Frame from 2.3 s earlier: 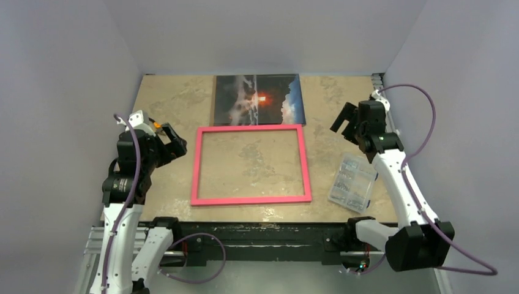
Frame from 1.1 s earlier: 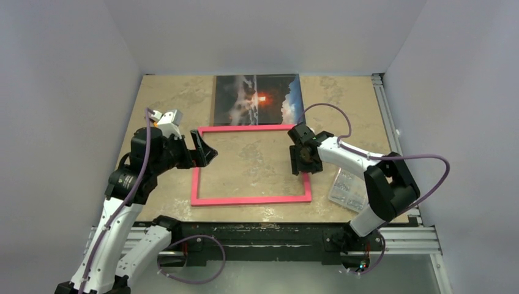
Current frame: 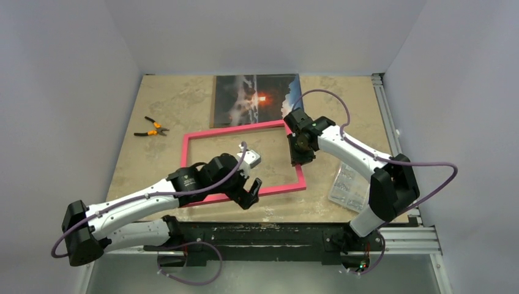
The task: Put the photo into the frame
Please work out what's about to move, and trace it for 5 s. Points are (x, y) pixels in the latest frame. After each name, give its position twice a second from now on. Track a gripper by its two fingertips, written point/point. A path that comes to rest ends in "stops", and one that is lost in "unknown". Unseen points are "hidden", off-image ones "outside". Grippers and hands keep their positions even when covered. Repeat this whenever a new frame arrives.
pink wooden picture frame: (242, 162) (241, 165) (236, 164) (234, 157) (237, 144) (241, 139) (244, 151) (251, 157) (251, 161) stops
robot's left gripper: (241, 182)/(257, 199) (248, 181)/(265, 201) (244, 179)/(252, 187) (238, 178)/(240, 182) (234, 168)/(238, 172) (237, 164)/(242, 169) (220, 162)/(224, 165) (224, 163)/(227, 166) (223, 164)/(226, 167) (218, 162)/(222, 164) (217, 166)/(238, 169)
robot's right gripper: (295, 164)/(298, 164) (295, 164)/(298, 163) (294, 163)/(298, 163) (283, 150)/(299, 150) (300, 120)/(320, 121) (297, 120)/(315, 117) (293, 126)/(308, 122) (294, 135)/(299, 134) (291, 132)/(292, 130) (292, 131)/(292, 131) (301, 127)/(302, 127)

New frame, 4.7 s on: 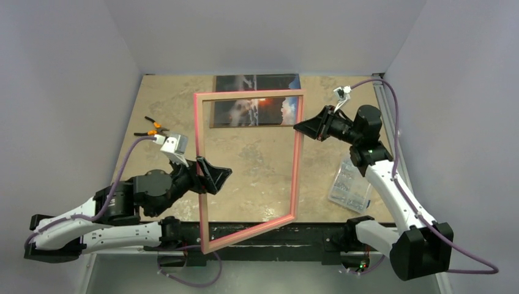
pink wooden picture frame: (250, 162) (256, 163) (262, 164) (267, 165) (270, 175) (272, 184) (272, 186) (274, 184) (276, 182) (273, 179) (272, 177)
robot's left gripper: (211, 165)/(230, 170) (220, 165)/(242, 166) (213, 170)/(239, 170) (202, 173)/(228, 173) (204, 180)/(229, 178) (212, 183)/(234, 179) (220, 187)/(234, 185) (232, 179)/(233, 179) (234, 177)/(236, 176) (231, 176)/(233, 176) (229, 175)/(231, 175)
robot's right gripper: (296, 125)/(297, 125) (306, 127)/(308, 127) (312, 130)/(315, 131) (311, 137)/(313, 138) (311, 146)/(313, 147) (306, 151)/(317, 152) (306, 153)/(320, 155) (305, 158)/(319, 161) (303, 153)/(320, 156) stops

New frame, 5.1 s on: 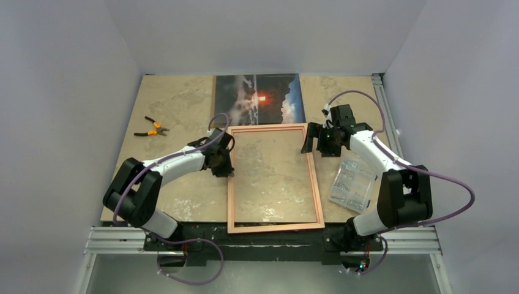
robot's left gripper: (229, 175)/(231, 174) (228, 173)/(238, 170) (228, 165)/(245, 162) (216, 150)/(231, 142) (202, 124)/(215, 111) (202, 121)/(213, 110) (201, 123)/(213, 112) (204, 120)/(215, 110) (207, 117)/(212, 112) (208, 103)/(209, 102) (210, 105)/(210, 105)
robot's right gripper: (303, 151)/(321, 155) (302, 147)/(320, 151) (303, 139)/(322, 143) (295, 137)/(313, 142) (293, 115)/(311, 122) (291, 101)/(306, 108) (289, 105)/(303, 111) (288, 105)/(302, 112) (285, 104)/(297, 111) (280, 103)/(290, 111) (277, 94)/(285, 102)

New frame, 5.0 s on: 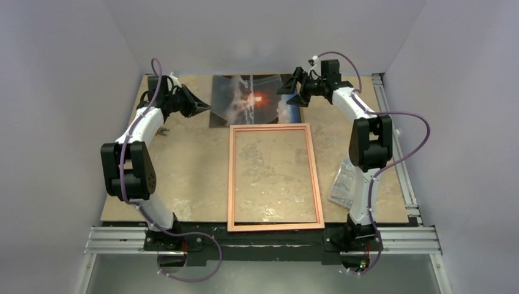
clear glazing sheet: (251, 102) (259, 123) (263, 138) (262, 147) (260, 150) (259, 152) (258, 153) (257, 154) stops
robot's left gripper: (210, 107)/(210, 107) (222, 139)/(222, 139) (211, 191)/(225, 179) (205, 179)/(221, 167) (211, 171)/(221, 161) (220, 166)/(220, 166) (219, 165)/(219, 165) (221, 168)/(221, 168) (225, 169)/(225, 169) (230, 171)/(230, 171) (232, 173)/(232, 173)
robot's right gripper: (277, 93)/(286, 102) (290, 107)/(302, 115) (304, 139)/(323, 146) (301, 155)/(318, 164) (294, 163)/(307, 174) (292, 163)/(302, 176) (281, 165)/(290, 178) (278, 162)/(284, 176) (267, 162)/(270, 173) (267, 156)/(267, 160) (266, 154)/(267, 160)

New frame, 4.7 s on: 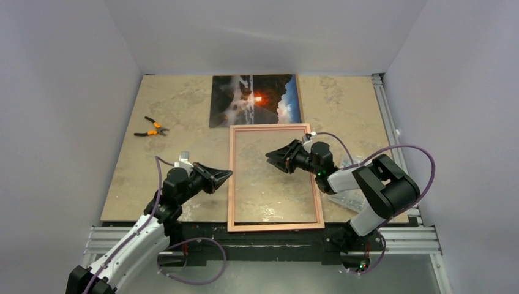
clear glazing sheet: (257, 158) (258, 158) (259, 156) (262, 151) (266, 161) (268, 165) (267, 155) (271, 144) (283, 139) (281, 144) (273, 155)
robot's left gripper: (231, 172)/(231, 172) (232, 174)/(232, 174) (232, 185)/(236, 169) (216, 188)/(231, 175) (210, 190)/(229, 180) (214, 187)/(231, 176) (214, 180)/(230, 171) (218, 163)/(233, 156) (221, 165)/(237, 157) stops
robot's right gripper: (266, 155)/(267, 159) (266, 152)/(267, 158) (268, 148)/(268, 148) (285, 134)/(285, 134) (294, 156)/(294, 156) (294, 162)/(294, 162) (292, 151)/(292, 151) (300, 124)/(300, 124) (327, 111)/(327, 111) (309, 123)/(309, 123) (292, 148)/(292, 148)

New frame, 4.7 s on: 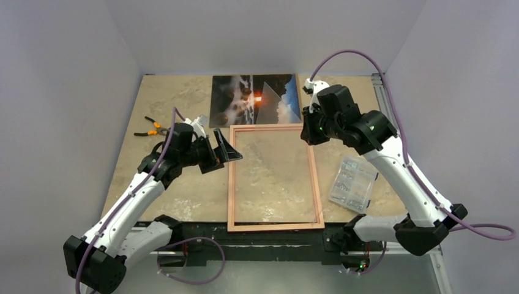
clear glazing sheet: (274, 151) (273, 159) (271, 165) (268, 169) (265, 174) (261, 179) (257, 176) (255, 164) (255, 154) stops
robot's left gripper: (224, 165)/(240, 156) (225, 162)/(239, 152) (239, 152)/(249, 140) (245, 142)/(259, 130) (230, 163)/(244, 153) (227, 172)/(229, 171) (223, 169)/(223, 169) (225, 156)/(225, 156) (219, 152)/(219, 152) stops
robot's right gripper: (302, 134)/(302, 134) (284, 153)/(284, 153) (272, 158)/(272, 158) (268, 160)/(268, 160) (250, 175)/(252, 173) (232, 191)/(247, 176) (238, 173)/(256, 161) (281, 147)/(297, 145) (293, 149)/(298, 149) (293, 143)/(294, 140) (294, 137)/(288, 134)

